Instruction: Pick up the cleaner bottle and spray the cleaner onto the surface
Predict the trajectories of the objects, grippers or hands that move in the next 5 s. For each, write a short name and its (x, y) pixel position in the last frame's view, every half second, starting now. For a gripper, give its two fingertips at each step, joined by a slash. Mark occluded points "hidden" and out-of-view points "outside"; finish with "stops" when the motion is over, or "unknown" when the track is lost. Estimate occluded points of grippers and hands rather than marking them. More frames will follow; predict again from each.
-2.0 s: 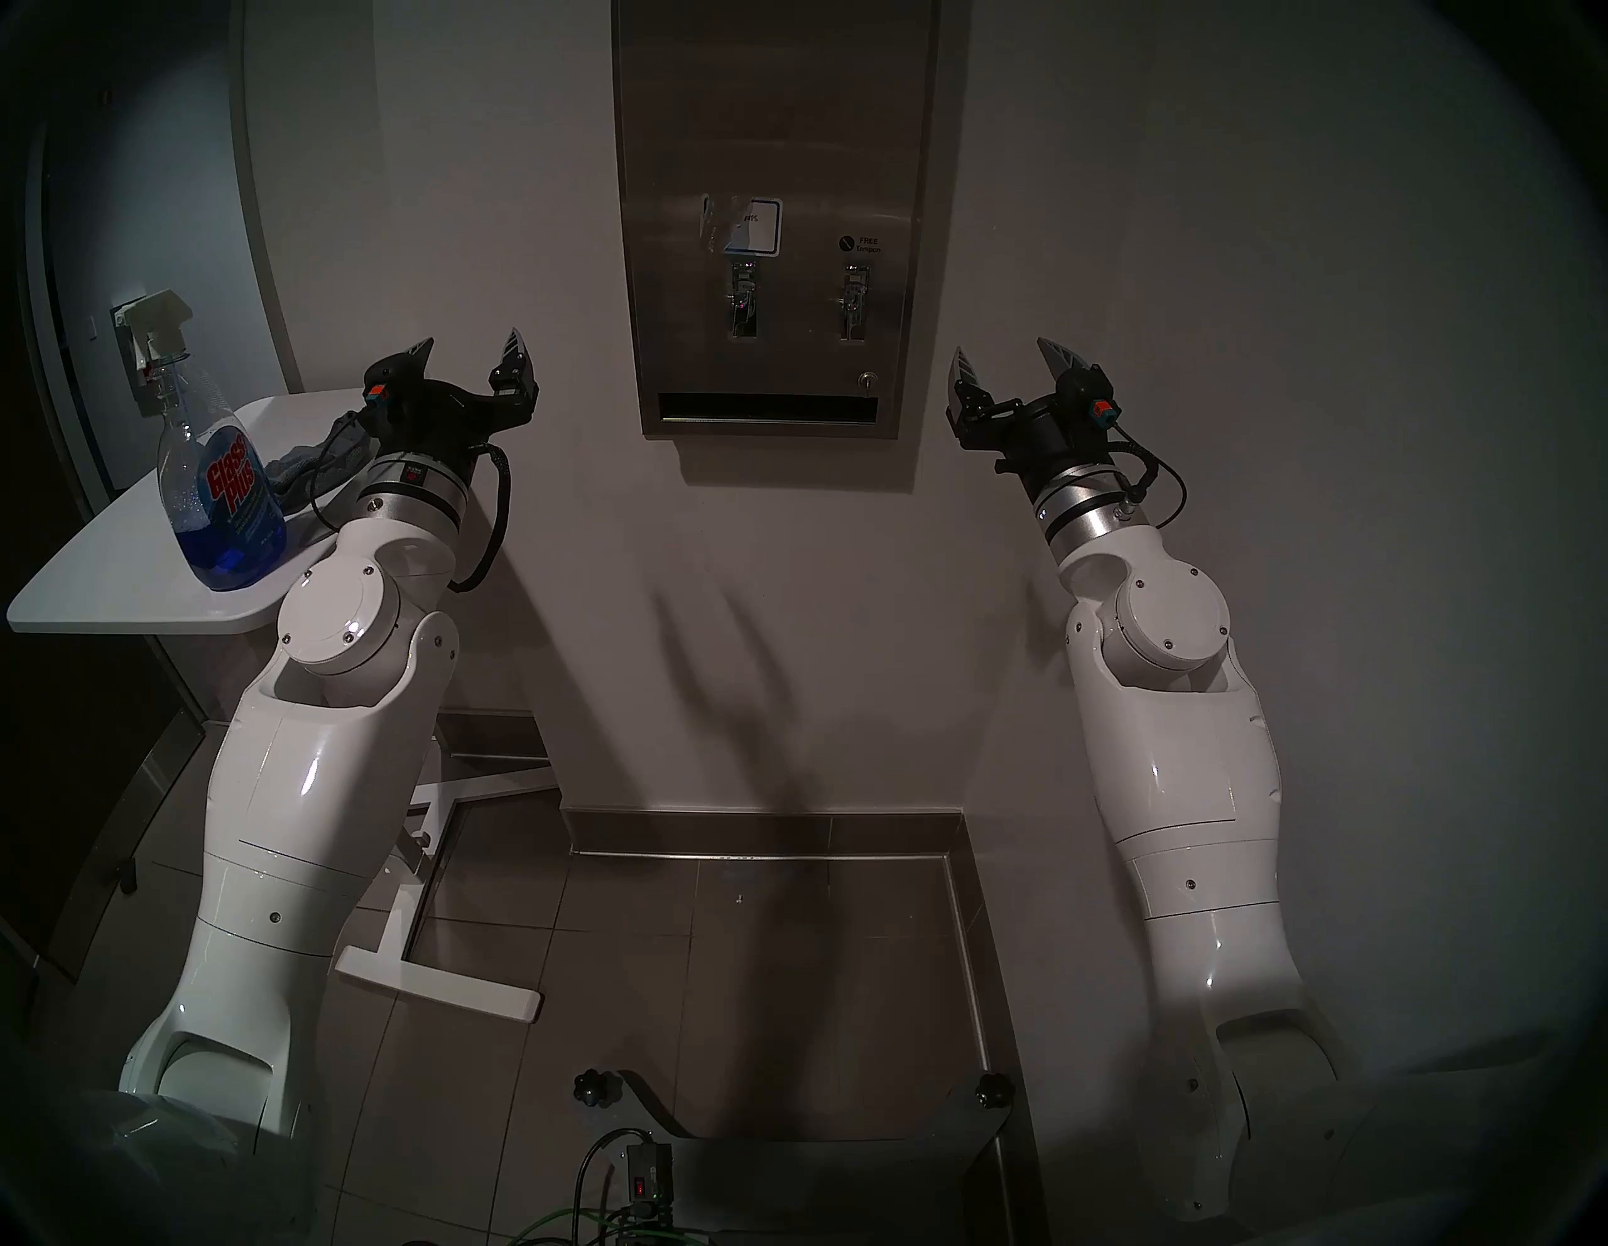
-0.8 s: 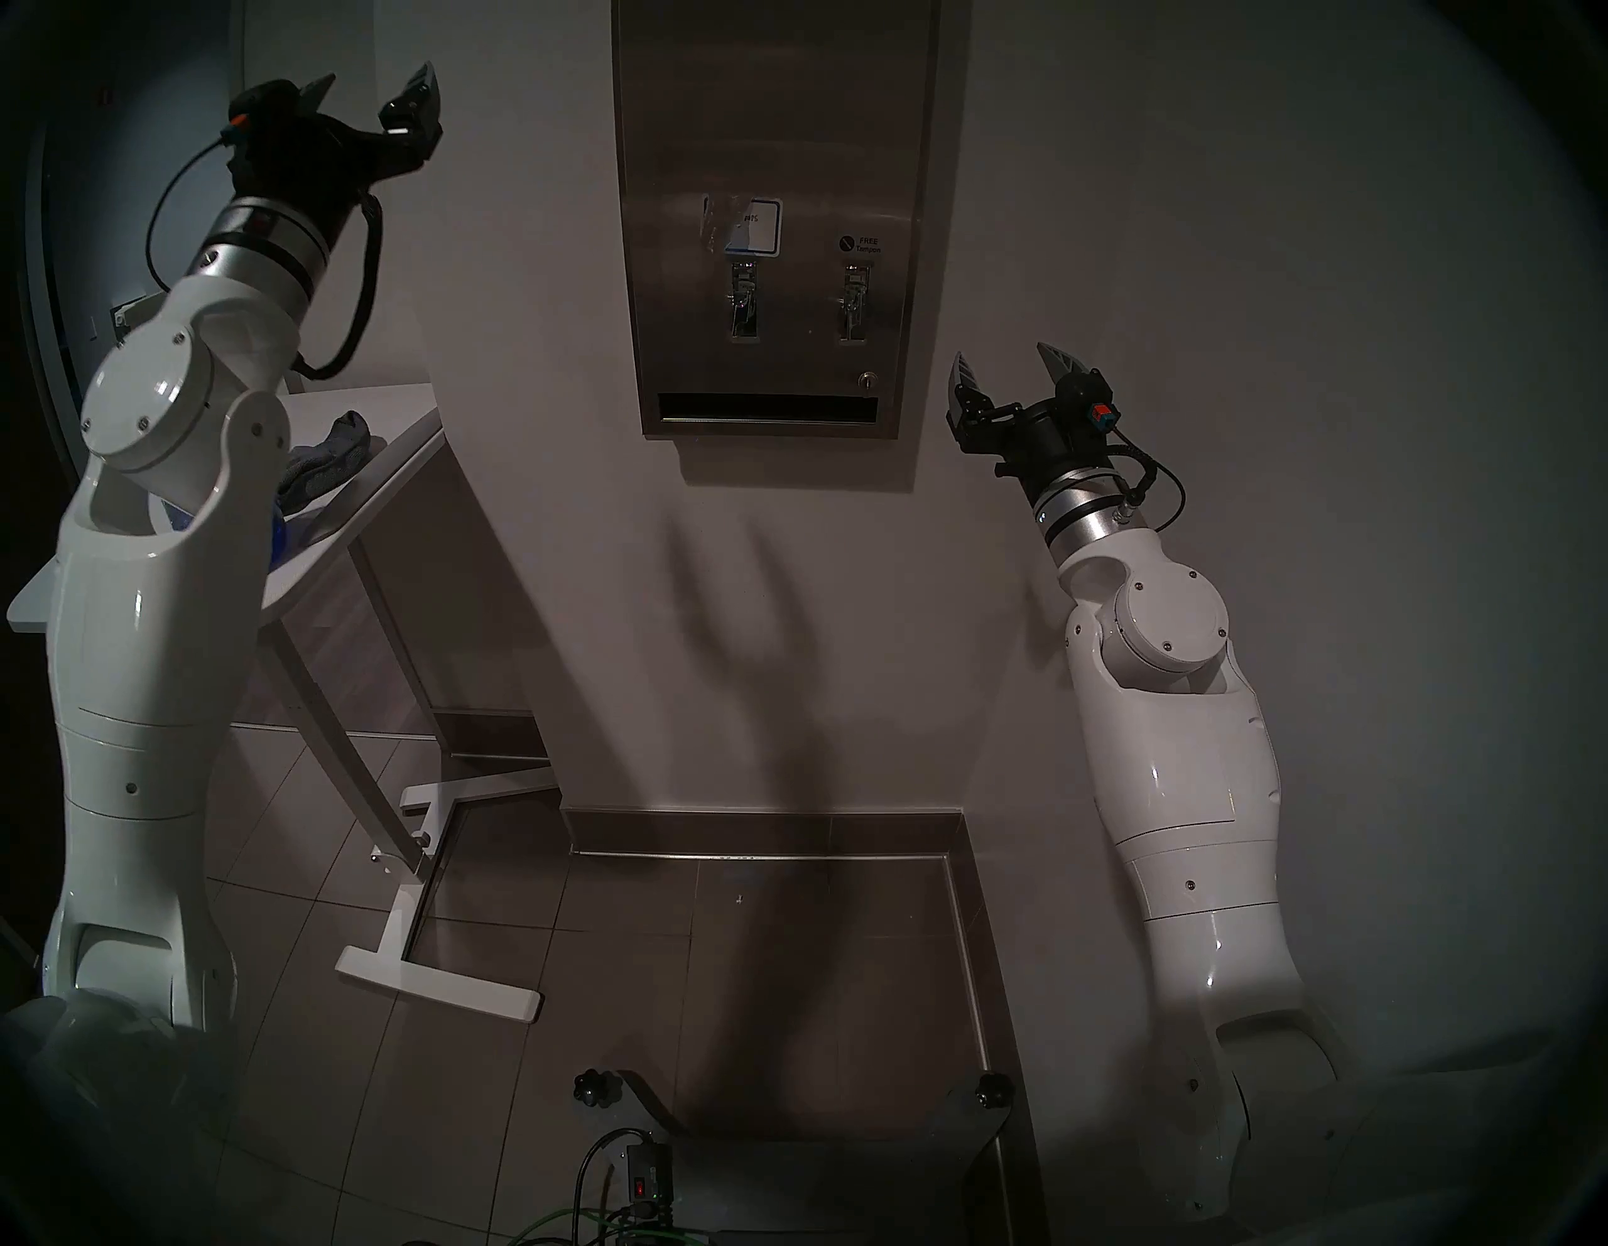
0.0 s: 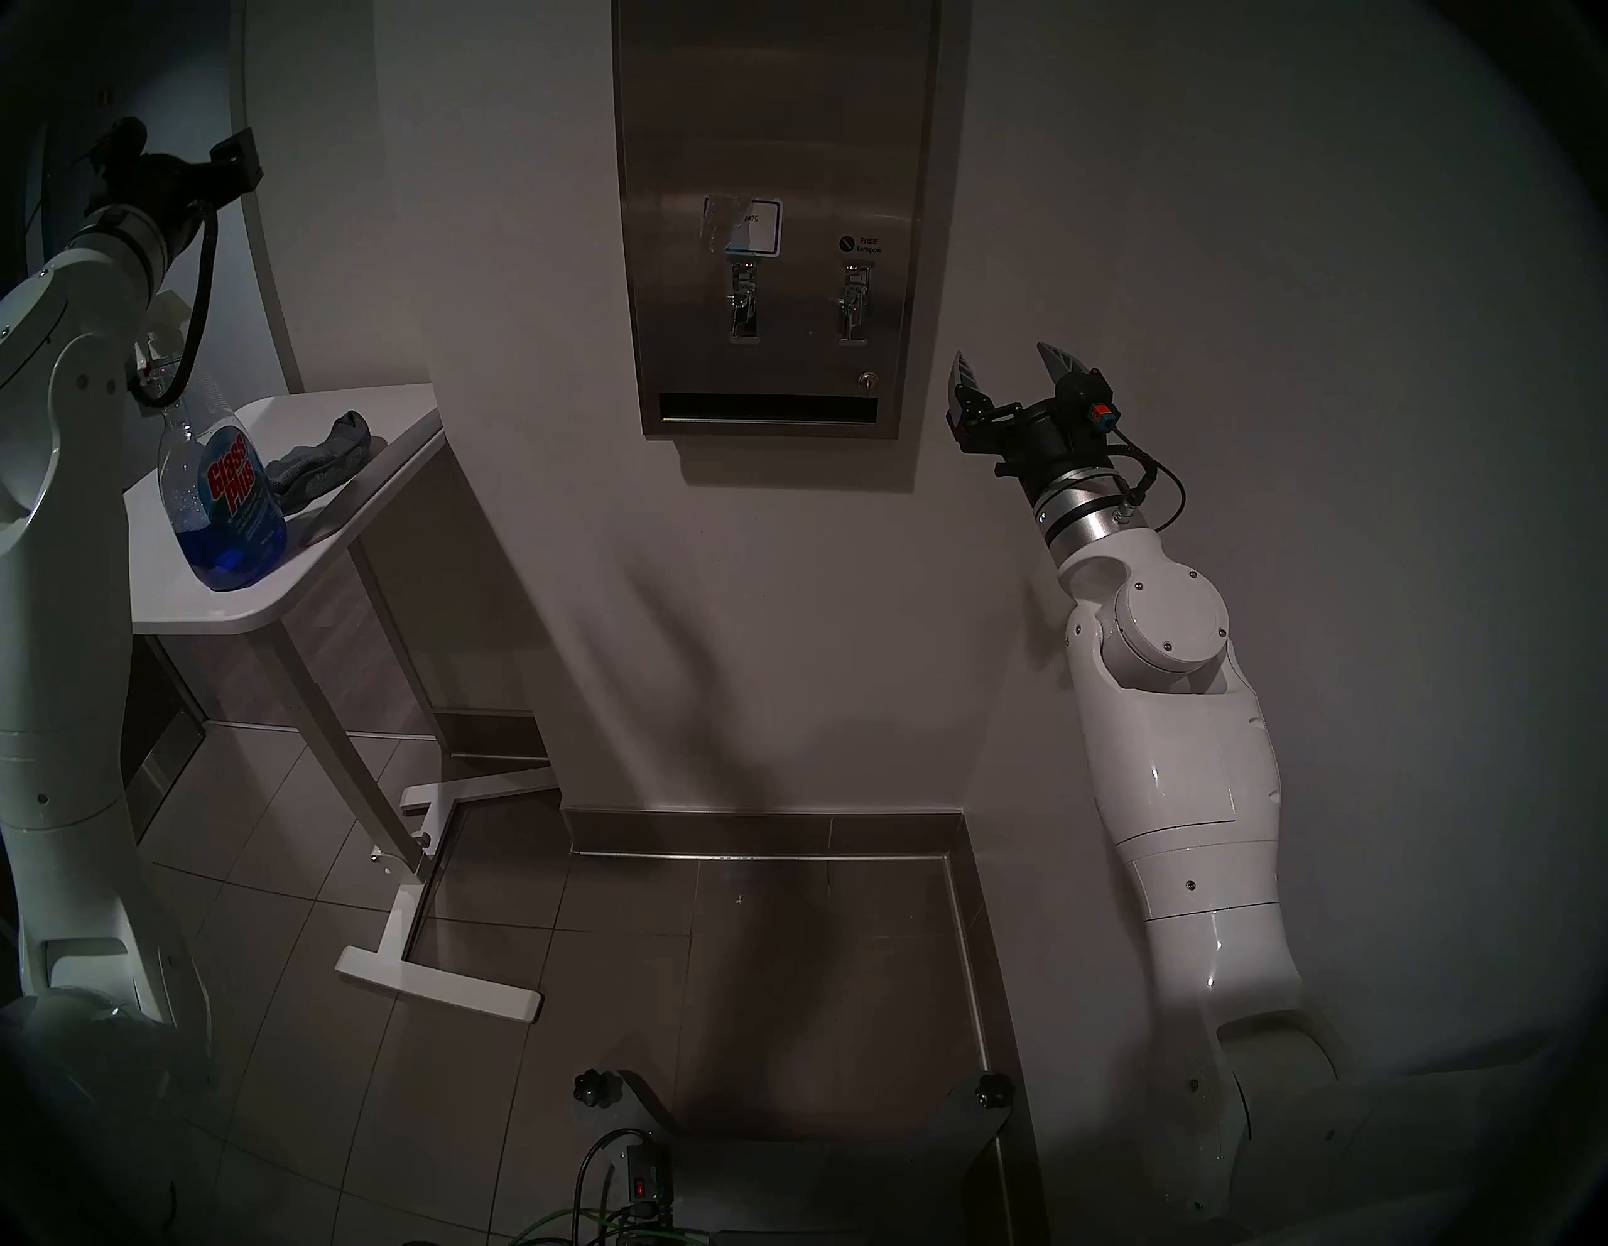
robot's left gripper: outside/(241, 169) outside/(194, 247) outside/(160, 297) outside/(153, 362) (103, 458)/(161, 434) (122, 463)/(184, 441) (150, 478)/(218, 461) (154, 496)/(225, 483) (146, 489)/(216, 472) (167, 483)/(206, 471) (193, 473)/(234, 463)

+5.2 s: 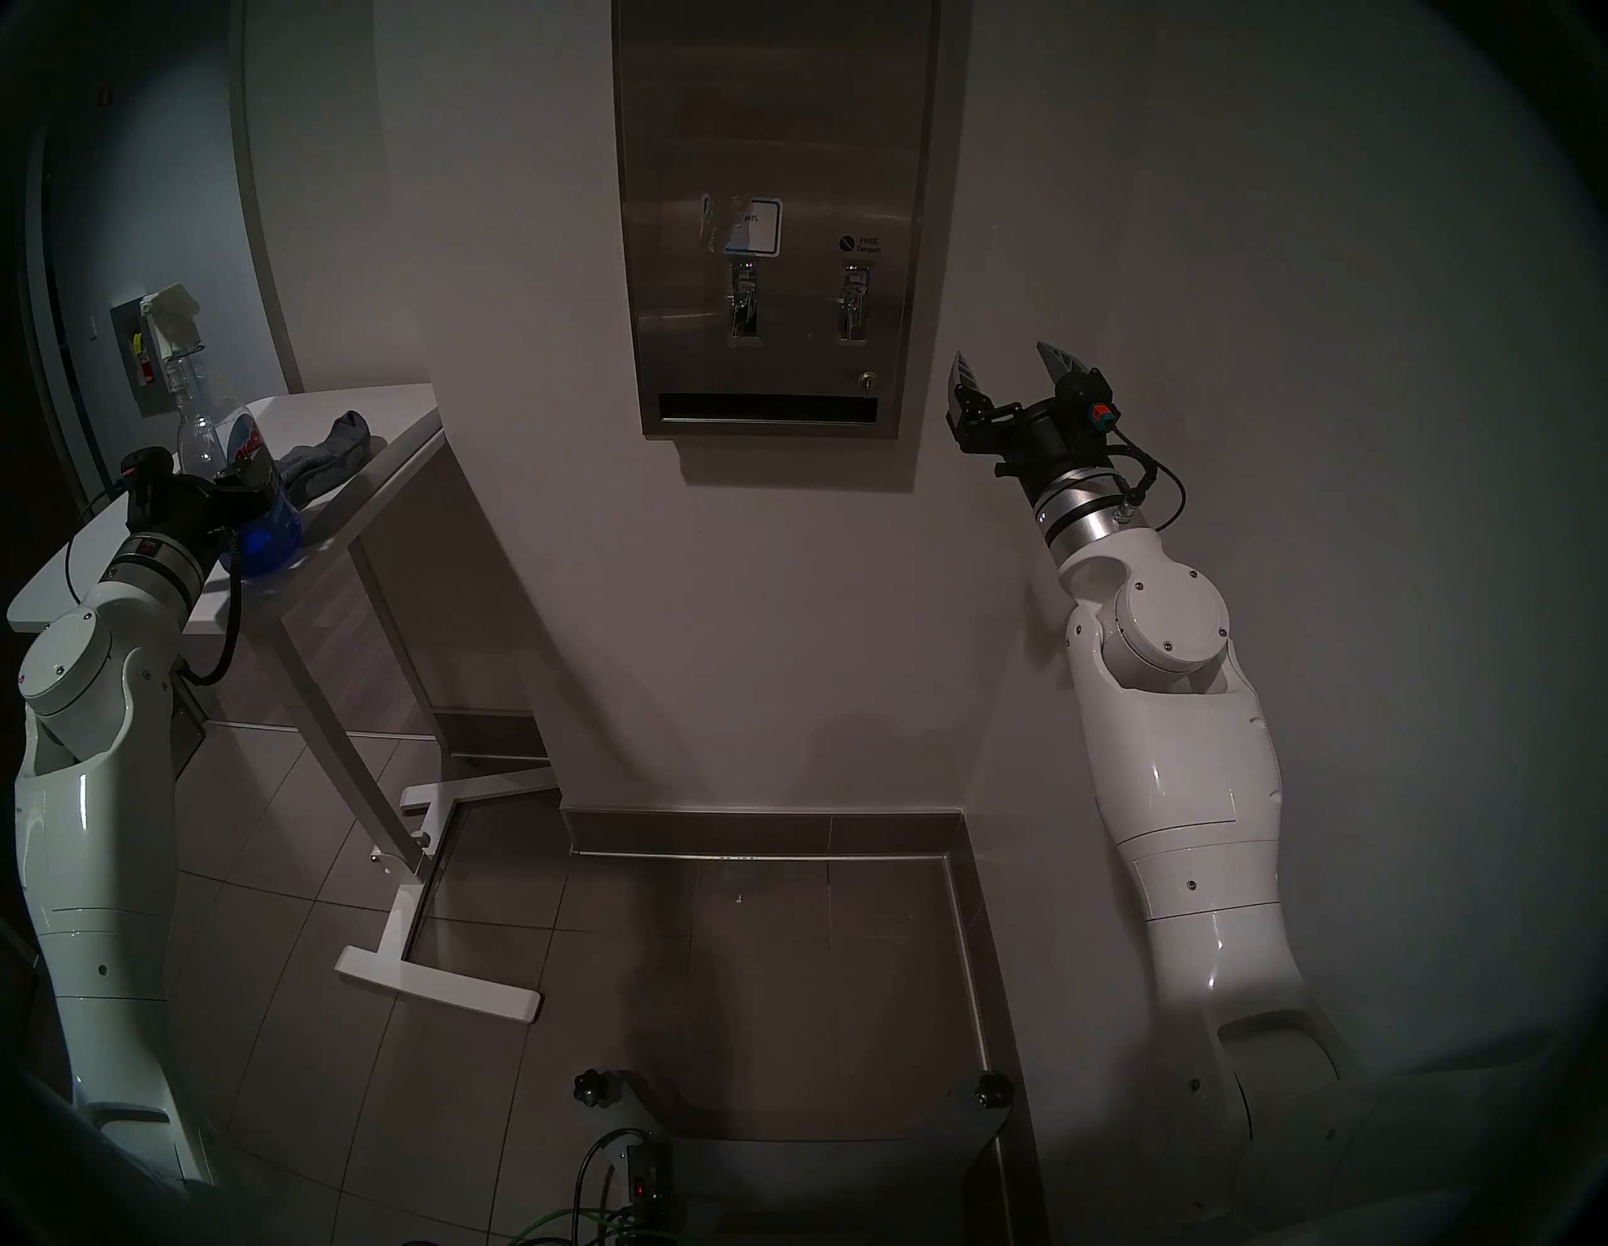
spray bottle with blue cleaner: (224, 455) (224, 453) (224, 436) (226, 395) (228, 355) (325, 313) (434, 322) (519, 337) (543, 337) (553, 335) (560, 327)
robot's left gripper: (194, 472)/(234, 462) (195, 471)/(235, 462) (195, 470)/(236, 462) (196, 467)/(237, 459) (192, 381)/(231, 373) (300, 325)/(337, 326) (409, 351)/(435, 355) (507, 372)/(519, 383) (523, 382)/(528, 396) (535, 374)/(538, 390) (541, 366)/(544, 383)
robot's right gripper: (1050, 369)/(973, 378) (1050, 369)/(972, 378) (1050, 369)/(972, 378) (1050, 369)/(972, 378) (1050, 370)/(972, 380) (1050, 370)/(972, 380) (1050, 370)/(972, 380) (1050, 370)/(972, 380) (1050, 370)/(972, 380) (1054, 354)/(977, 365) (1001, 279)/(924, 296)

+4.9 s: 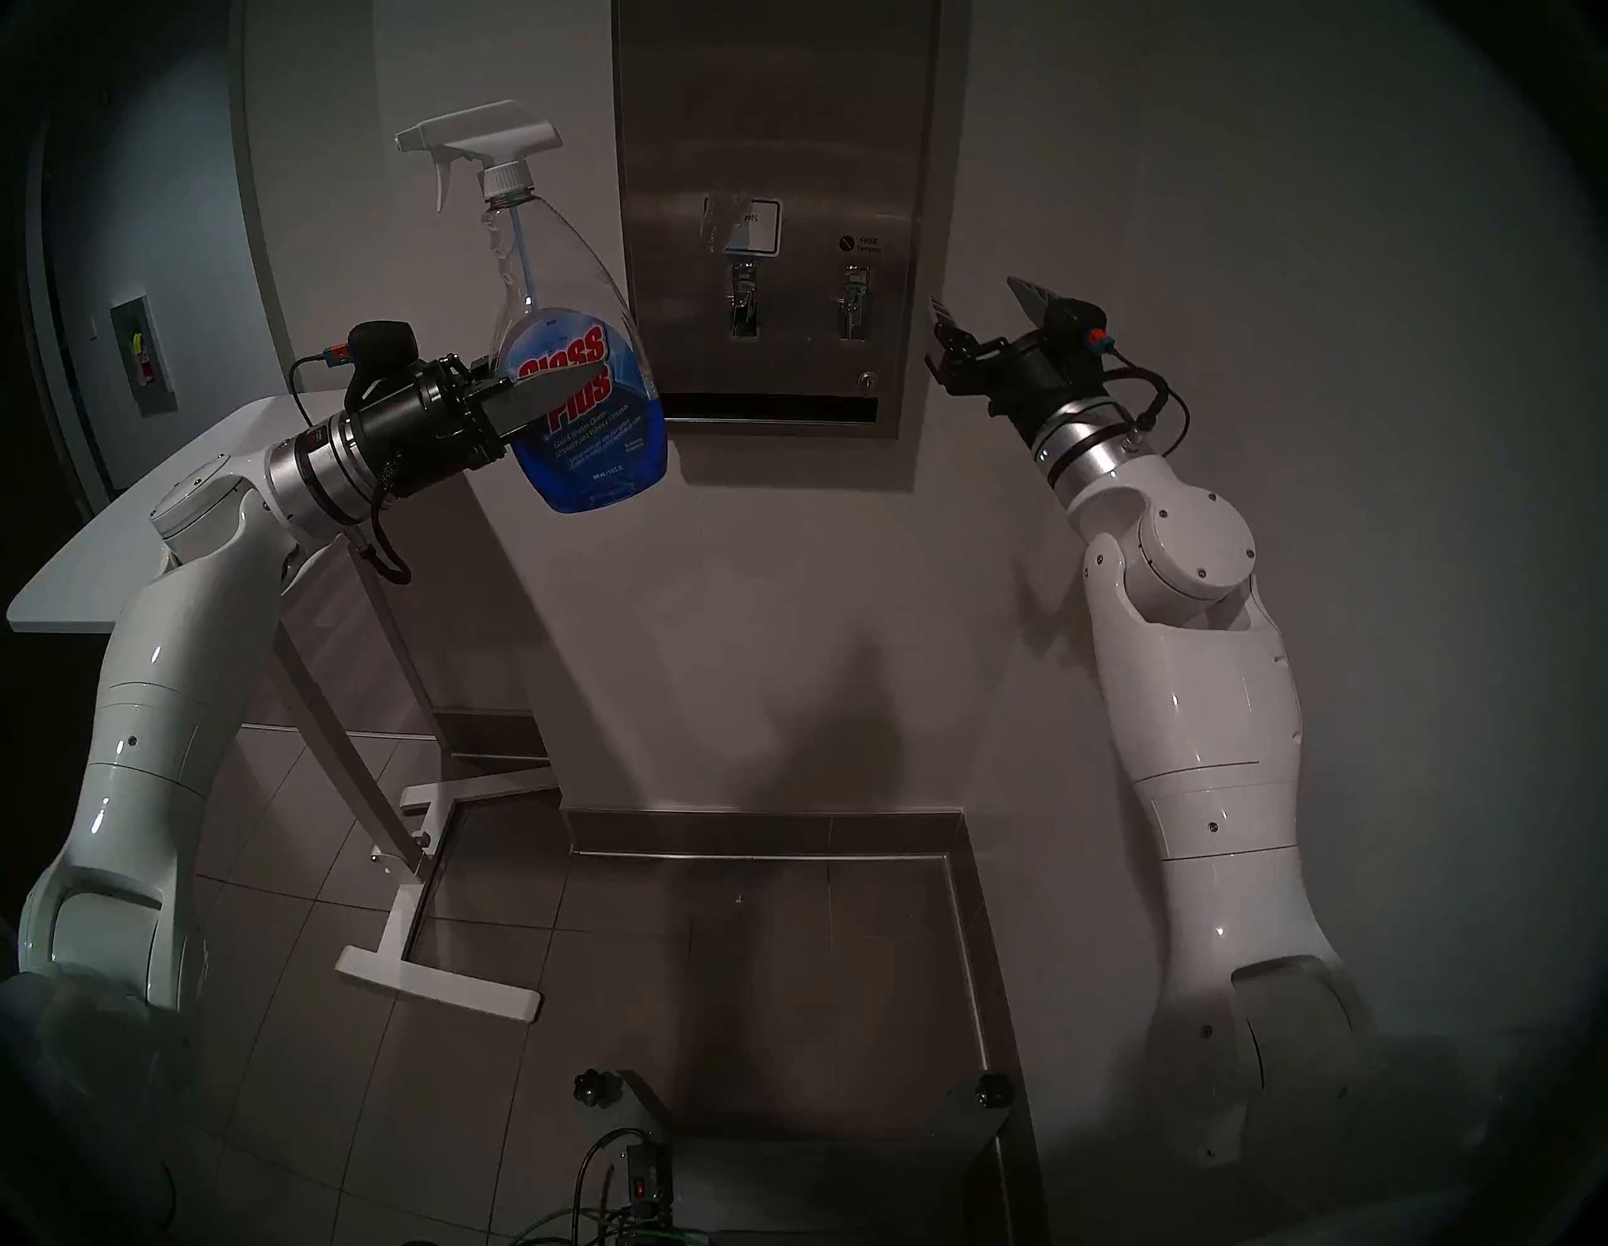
robot's right gripper: (1023, 299)/(946, 314) (915, 228)/(839, 248) (793, 206)/(721, 227) (755, 200)/(693, 213) (772, 170)/(727, 174) (748, 168)/(719, 172) (685, 182)/(668, 184) (635, 216)/(613, 213) (604, 225)/(581, 222) (592, 243)/(570, 242) (587, 258)/(566, 258)

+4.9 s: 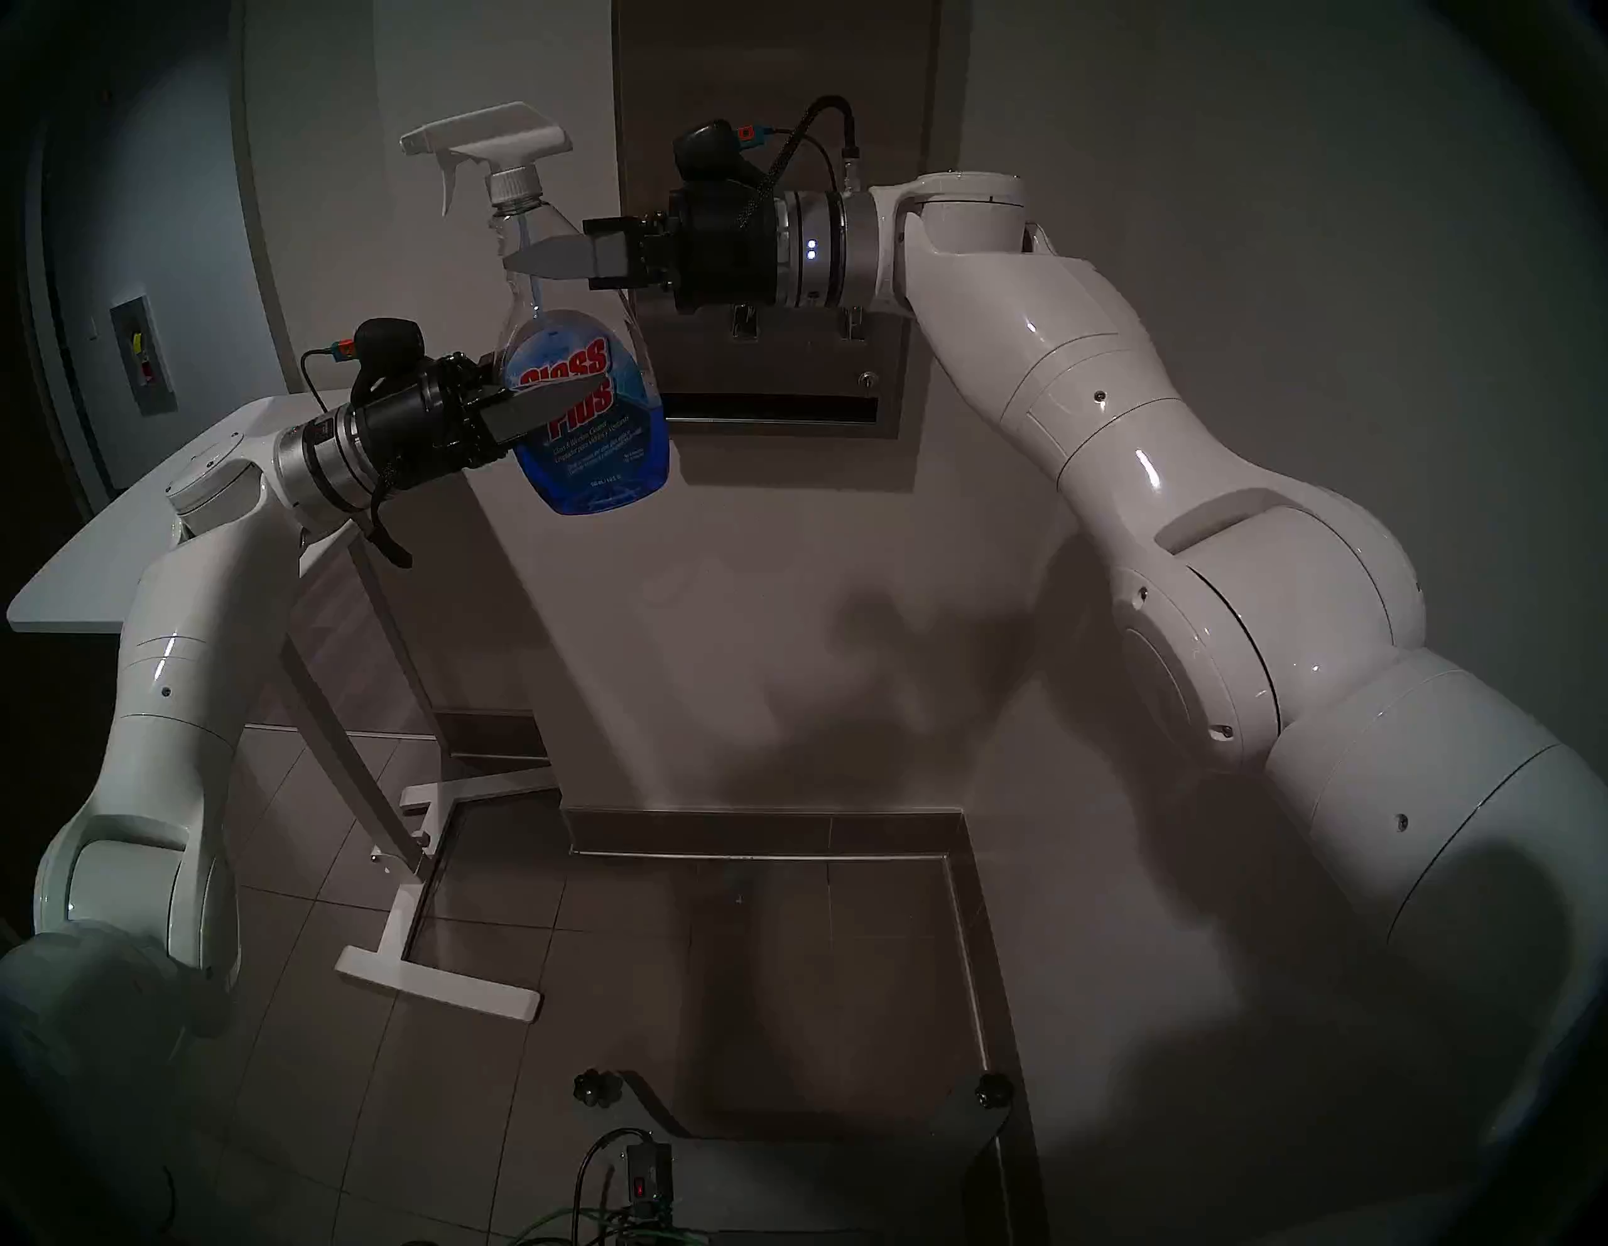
spray bottle with blue cleaner: (563, 329) (563, 329) (570, 329) (580, 332) (599, 339) (618, 347) (641, 312) (663, 278) (686, 244) (711, 264) (749, 280)
robot's left gripper: (547, 368)/(545, 392) (546, 367)/(544, 391) (552, 366)/(549, 390) (556, 352)/(552, 393) (528, 308)/(521, 351) (487, 289)/(482, 324) (479, 290)/(478, 323) (471, 302)/(481, 334) (470, 326)/(486, 357) stops
robot's right gripper: (588, 256)/(567, 256) (578, 265)/(559, 265) (584, 264)/(579, 265) (603, 268)/(603, 272) (620, 301)/(623, 310) (644, 284)/(644, 299) (661, 265)/(656, 282) (681, 244)/(672, 261) (702, 184)/(688, 199) (723, 211)/(706, 224) (769, 226)/(752, 238)

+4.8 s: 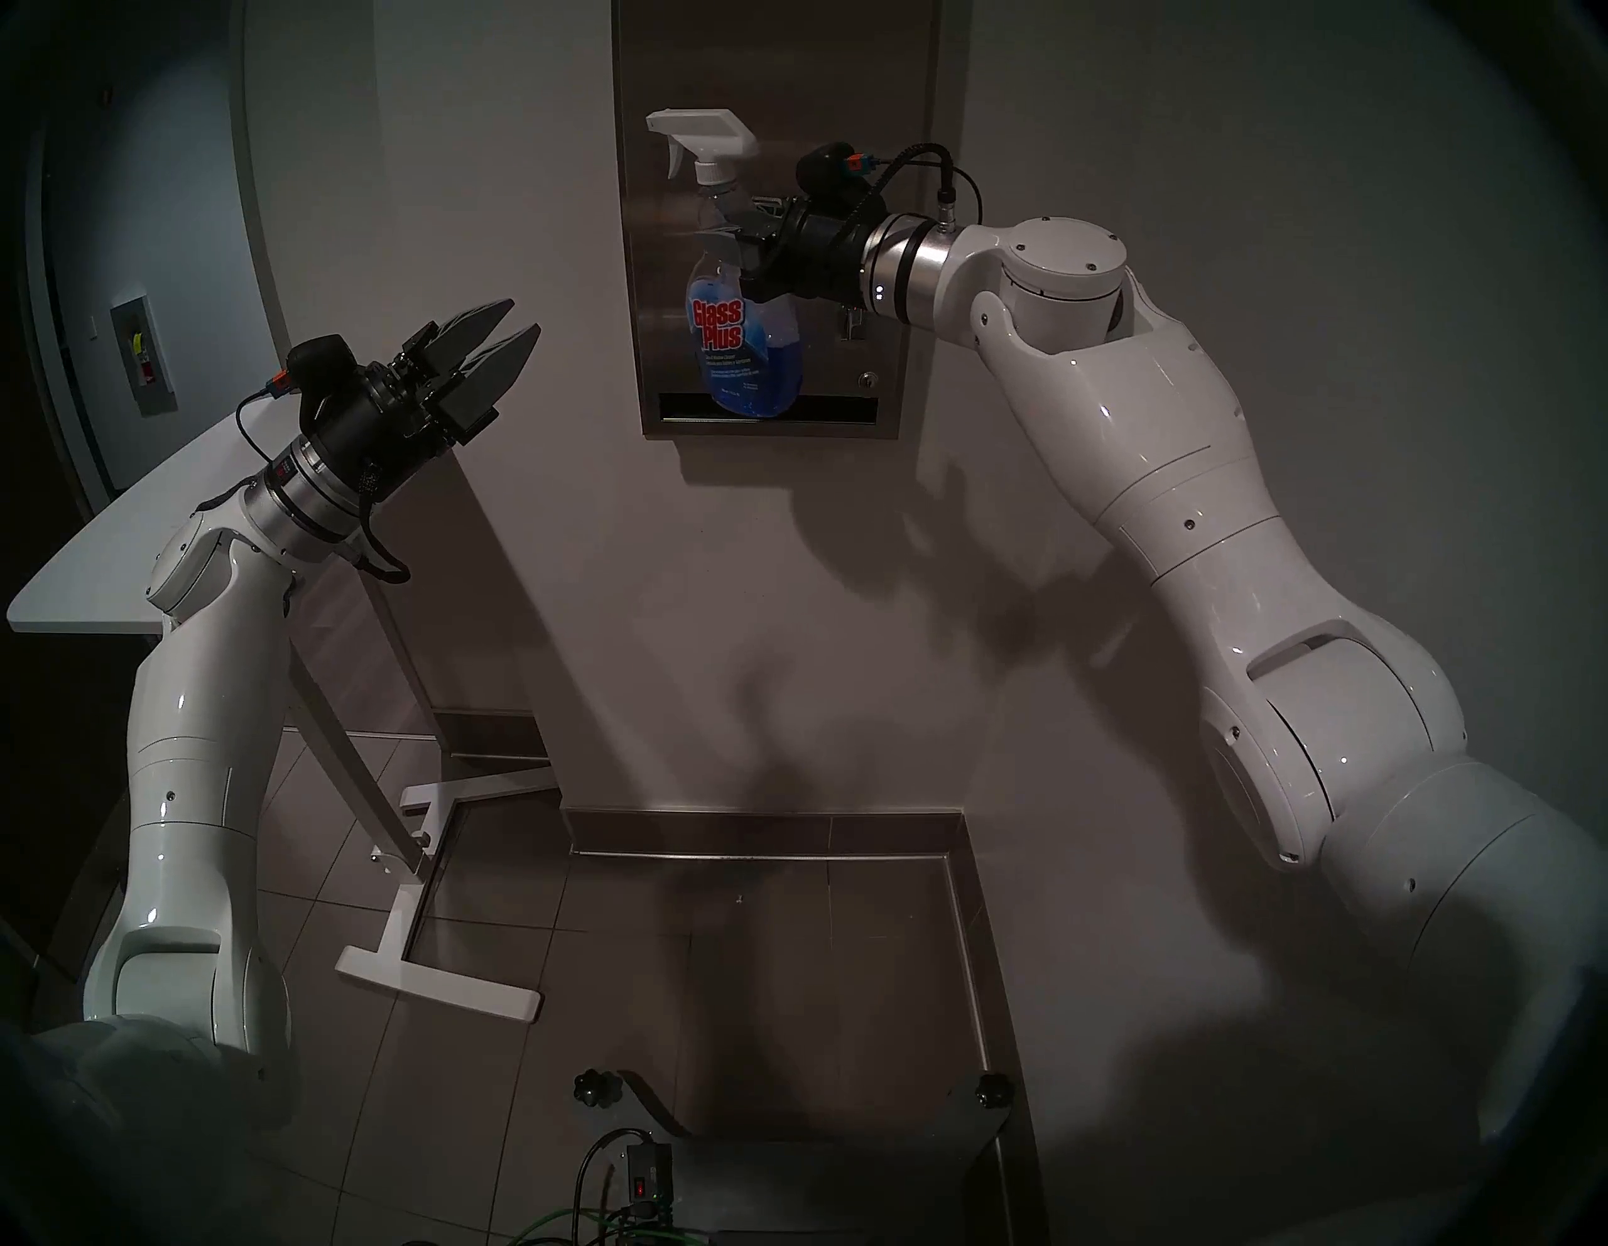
spray bottle with blue cleaner: (734, 276) (773, 285) (780, 289) (783, 289) (833, 278) (874, 281) (893, 299) (913, 316) stops
robot's left gripper: (467, 332)/(489, 363) (477, 343)/(501, 373) (486, 358)/(512, 386) (471, 342)/(502, 367) (438, 336)/(474, 354) (488, 339)/(541, 361) (493, 328)/(561, 350) (484, 313)/(558, 334) (482, 311)/(557, 331) (535, 315)/(539, 316) (618, 279)/(621, 280)
robot's right gripper: (753, 220)/(735, 233) (794, 233)/(776, 246) (795, 239)/(776, 253) (801, 234)/(780, 247) (853, 230)/(829, 240) (923, 226)/(896, 231) (959, 266)/(929, 268) (946, 272)/(916, 273) stops

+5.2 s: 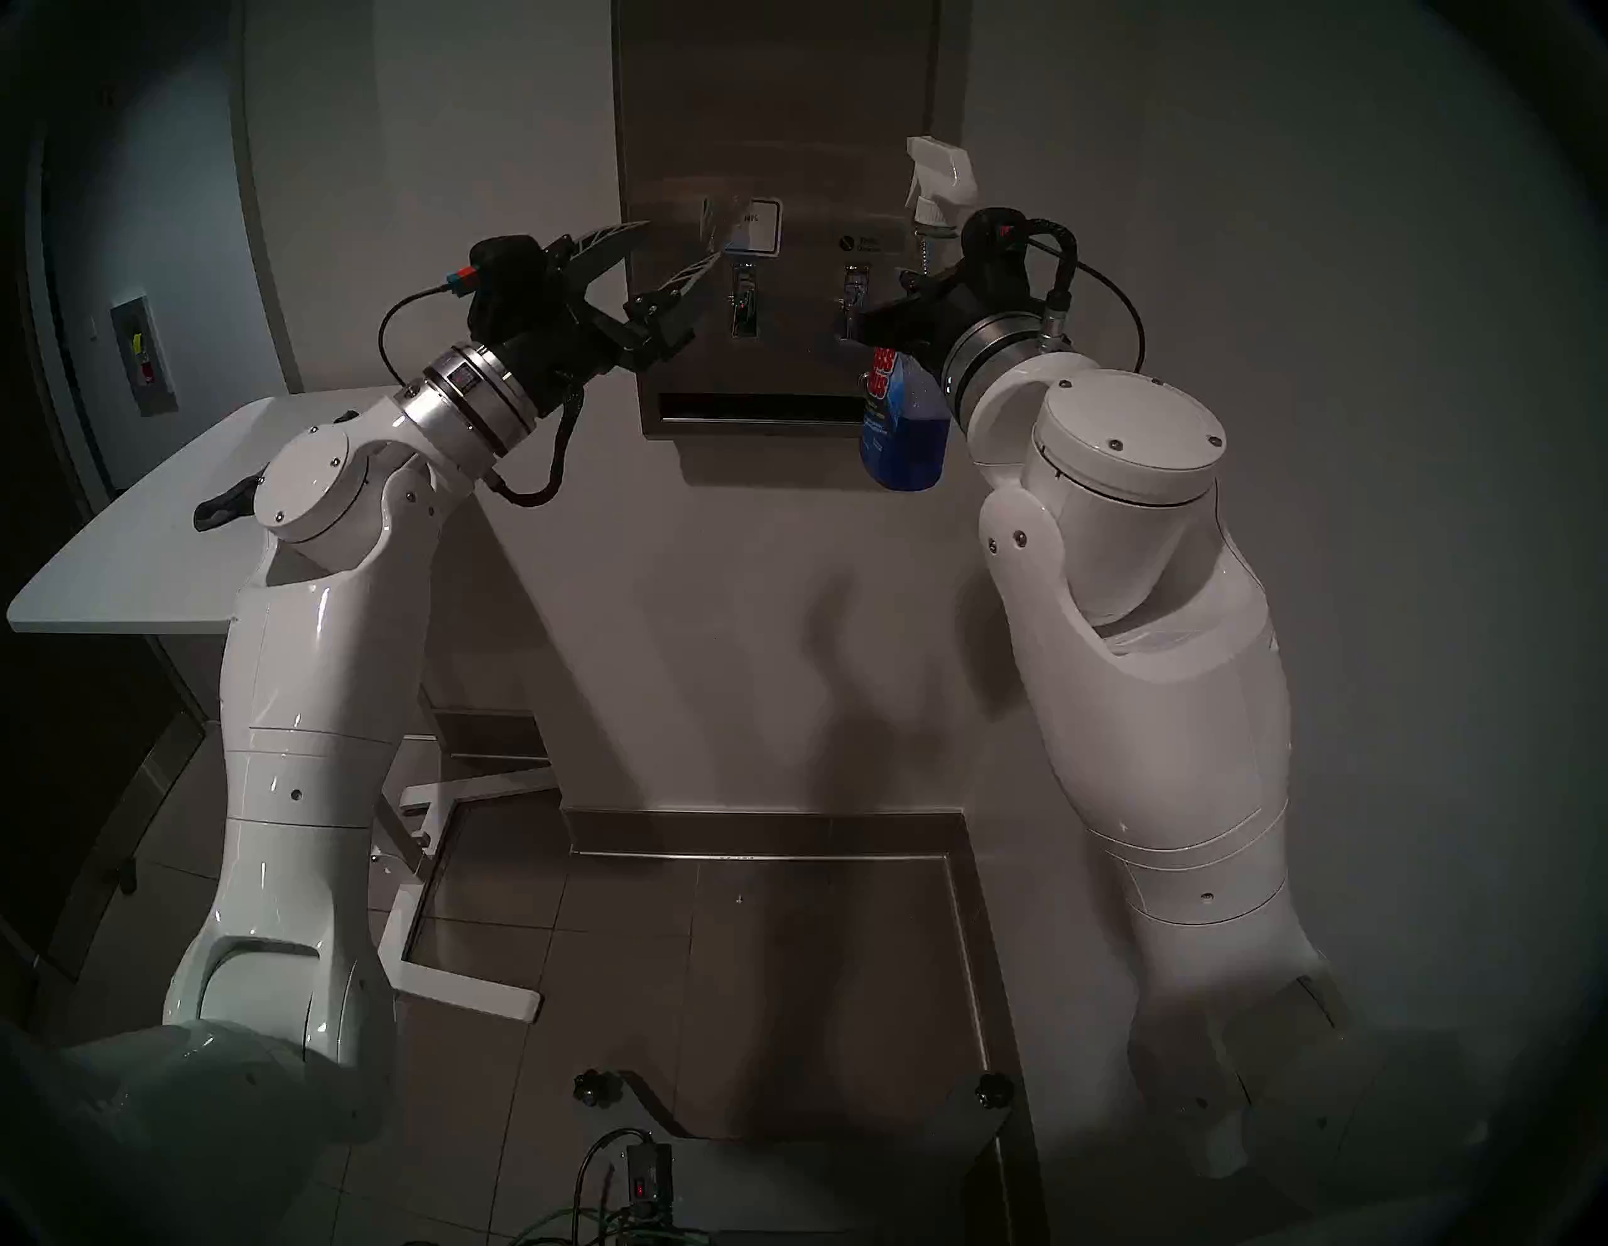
robot's left gripper: (637, 260)/(650, 267) (661, 203)/(721, 227) (724, 183)/(779, 194) (789, 185)/(842, 195) (839, 199)/(890, 214) (879, 213)/(927, 236) (868, 210)/(912, 235) (864, 199)/(906, 226) (886, 196)/(927, 224) (915, 197)/(958, 232) (907, 191)/(950, 230)

